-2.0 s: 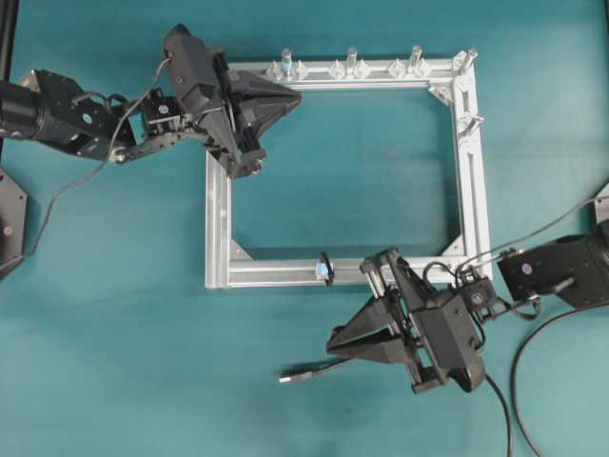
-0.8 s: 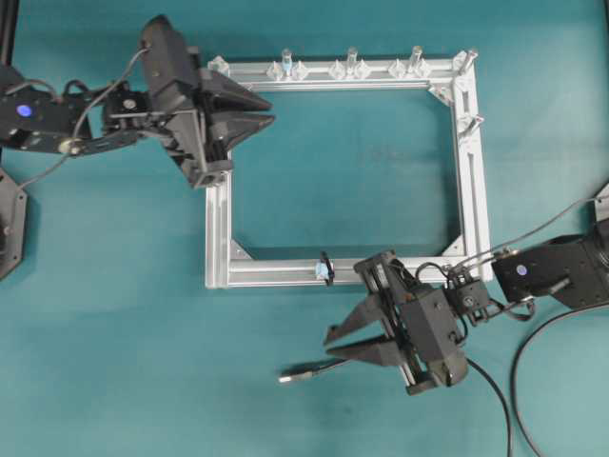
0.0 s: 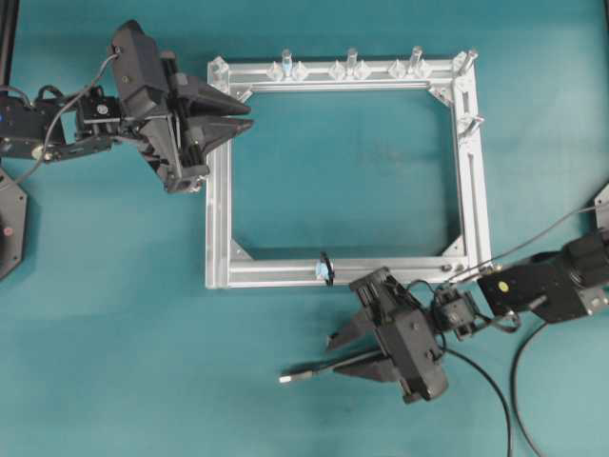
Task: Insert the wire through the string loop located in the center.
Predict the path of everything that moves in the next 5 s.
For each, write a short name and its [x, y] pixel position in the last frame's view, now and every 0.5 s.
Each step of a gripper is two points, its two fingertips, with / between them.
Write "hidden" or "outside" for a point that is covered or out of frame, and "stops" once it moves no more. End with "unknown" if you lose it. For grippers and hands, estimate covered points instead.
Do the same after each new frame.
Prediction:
black wire with USB plug: [447, 367] [447, 367] [448, 366] [448, 365] [457, 362] [481, 355] [504, 349] [508, 339] [507, 325] stops
robot's left gripper: [245, 104]/[252, 127] [244, 109]/[251, 132] [244, 109]/[251, 132] [244, 110]/[251, 132] [243, 111]/[250, 133] [243, 117]/[249, 140] [244, 122]/[250, 145] [244, 124]/[250, 147] [243, 128]/[249, 150] stops
robot's right gripper: [340, 381]/[327, 352] [335, 382]/[324, 354] [333, 374]/[328, 361] [334, 372]/[331, 365] [337, 370]/[334, 362] [375, 353]/[372, 345] [405, 338]/[402, 330] [407, 313]/[405, 306] [405, 282]/[403, 275] stops

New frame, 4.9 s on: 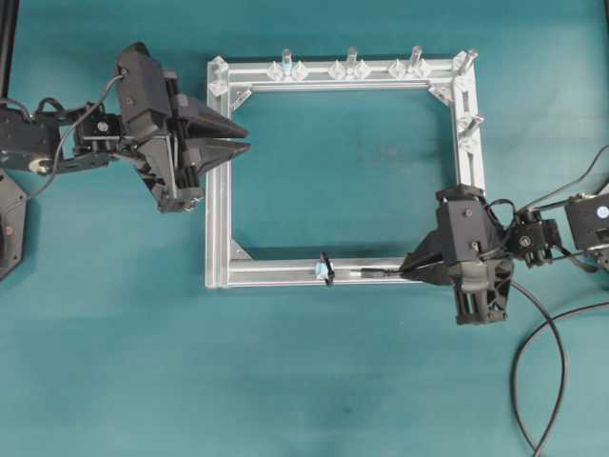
black wire with USB plug: [504, 322] [504, 322] [503, 321] [485, 323] [468, 322] [458, 321] stops
robot's left gripper: [243, 129]/[248, 152] [242, 130]/[248, 153] [242, 130]/[248, 153] [242, 135]/[247, 157] [243, 144]/[248, 167] [242, 160]/[245, 184] [237, 190]/[238, 253] [236, 191]/[237, 255] [275, 217]/[273, 282] [303, 236]/[299, 300] [307, 239]/[303, 302]
robot's right gripper: [402, 279]/[401, 271] [402, 279]/[401, 271] [401, 276]/[400, 269] [373, 280]/[372, 272] [334, 277]/[334, 269] stops

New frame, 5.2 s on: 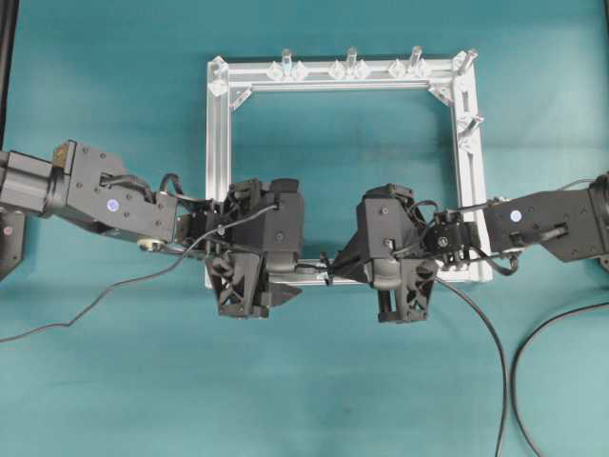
black wire with USB plug: [458, 321] [455, 318] [455, 318] [455, 318] [454, 318] [444, 319] [423, 318] [403, 318] [388, 317] [377, 317] [379, 318]
robot's left gripper: [303, 235]/[300, 299] [299, 254]/[298, 271] [298, 254]/[298, 270] [298, 254]/[298, 271] [298, 254]/[297, 268] [297, 254]/[297, 269] [256, 251]/[255, 266] [197, 246]/[196, 260] [172, 248]/[172, 263] [167, 256]/[167, 271] [171, 261]/[171, 275]
robot's right gripper: [331, 276]/[331, 268] [326, 274]/[326, 266] [326, 274]/[326, 266] [326, 275]/[326, 267] [332, 297]/[331, 245] [336, 297]/[334, 242] stops

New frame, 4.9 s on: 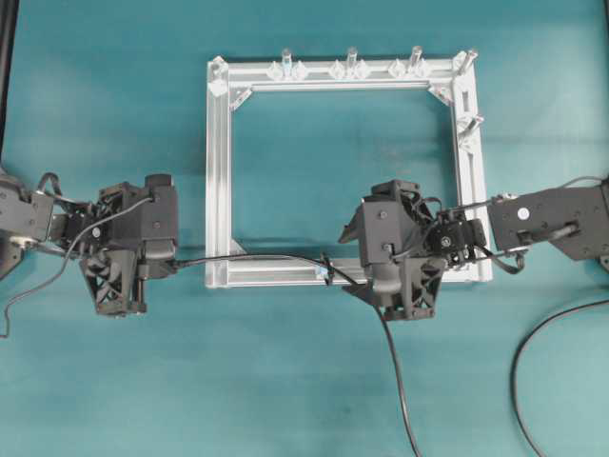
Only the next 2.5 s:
robot's left gripper: [171, 261]/[171, 275] [167, 259]/[168, 273] [171, 241]/[174, 294] [174, 238]/[175, 293] [170, 221]/[166, 280] [165, 207]/[160, 268]
robot's right gripper: [339, 299]/[338, 243] [339, 299]/[338, 243] [339, 299]/[338, 243] [343, 296]/[342, 240] [359, 288]/[356, 228] [412, 278]/[405, 215]

